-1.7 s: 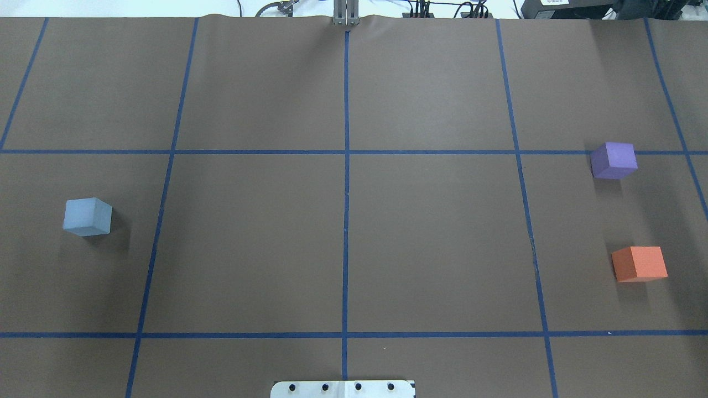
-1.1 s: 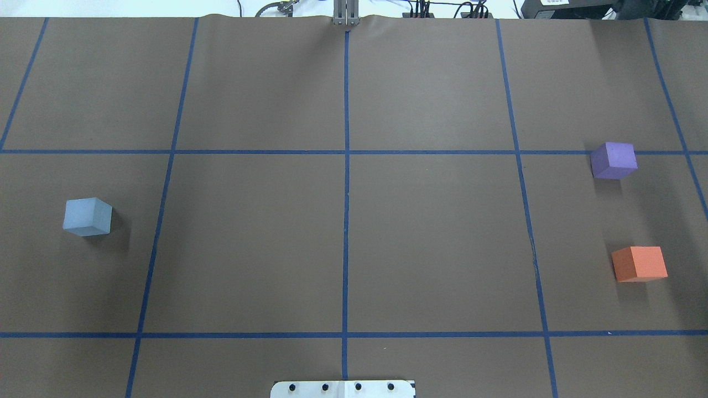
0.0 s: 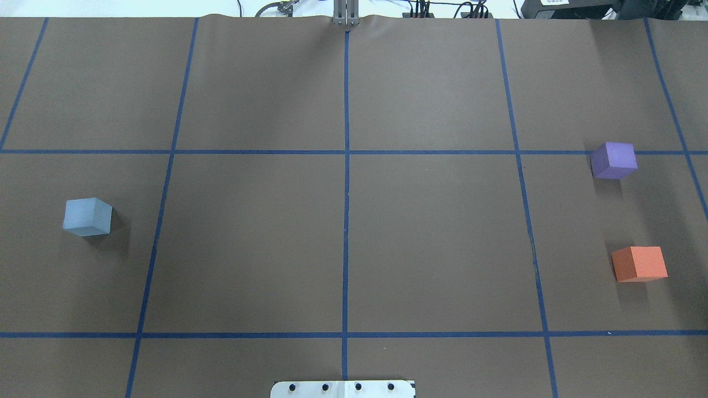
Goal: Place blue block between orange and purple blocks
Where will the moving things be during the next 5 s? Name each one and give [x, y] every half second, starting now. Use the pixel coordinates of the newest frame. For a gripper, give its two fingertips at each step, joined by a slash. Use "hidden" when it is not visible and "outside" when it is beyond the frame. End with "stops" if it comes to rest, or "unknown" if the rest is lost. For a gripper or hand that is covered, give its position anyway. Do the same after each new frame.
light blue block: [87, 217] [87, 217] [87, 217] [87, 217] [87, 217] [91, 216] [180, 194] [268, 172] [315, 177] [336, 186] [337, 191]
robot's left gripper: outside [21, 173]/[66, 168] [50, 198]/[94, 196] [56, 211]/[100, 210] [63, 224]/[106, 223] [76, 227]/[102, 227] [106, 208]/[135, 208] [238, 176]/[265, 174] [318, 183]/[342, 183] [327, 196]/[350, 197] [329, 203]/[369, 205]

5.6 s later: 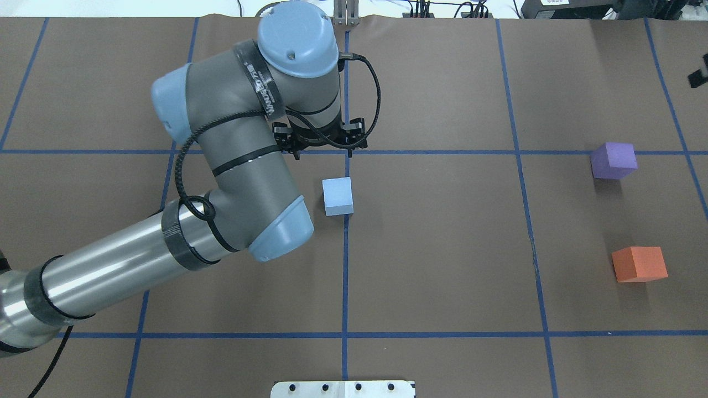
light blue block: [337, 197] [337, 197] [337, 197] [337, 197] [337, 197] [338, 196] [339, 187] [358, 174] [504, 142] [590, 130] [634, 155]
robot's left gripper: [301, 157]/[348, 155] [183, 103]/[235, 106] [28, 84]/[80, 98] outside outside outside outside outside outside outside outside
robot's right gripper: [688, 85]/outside [486, 102]/[535, 105] [362, 148]/[412, 146] [308, 180]/[353, 176] [308, 192]/[350, 187] [314, 201]/[355, 194] [321, 205]/[350, 200] [335, 177]/[362, 174] [478, 134]/[509, 131] [616, 144]/[645, 140] [636, 167]/[661, 164]

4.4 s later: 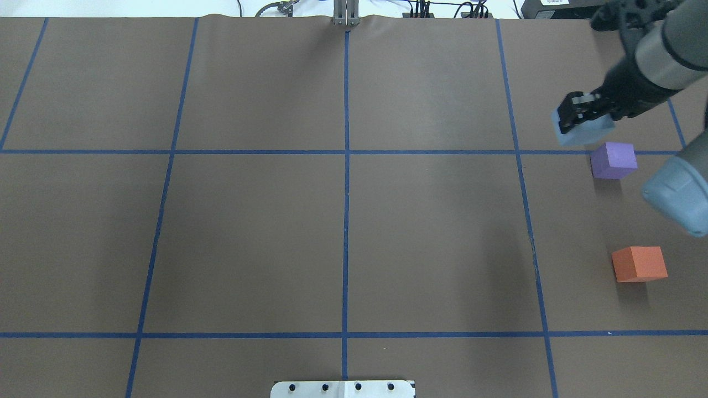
light blue block: [582, 125] [626, 150] [649, 179] [635, 199] [628, 205] stops
robot's right gripper: [600, 137]/[629, 133] [636, 165]/[661, 162] [629, 189]/[653, 187] [618, 209]/[642, 206] [610, 213]/[633, 210] [610, 214]/[633, 211] [605, 213]/[643, 209] [614, 193]/[653, 190] [694, 141]/outside outside outside

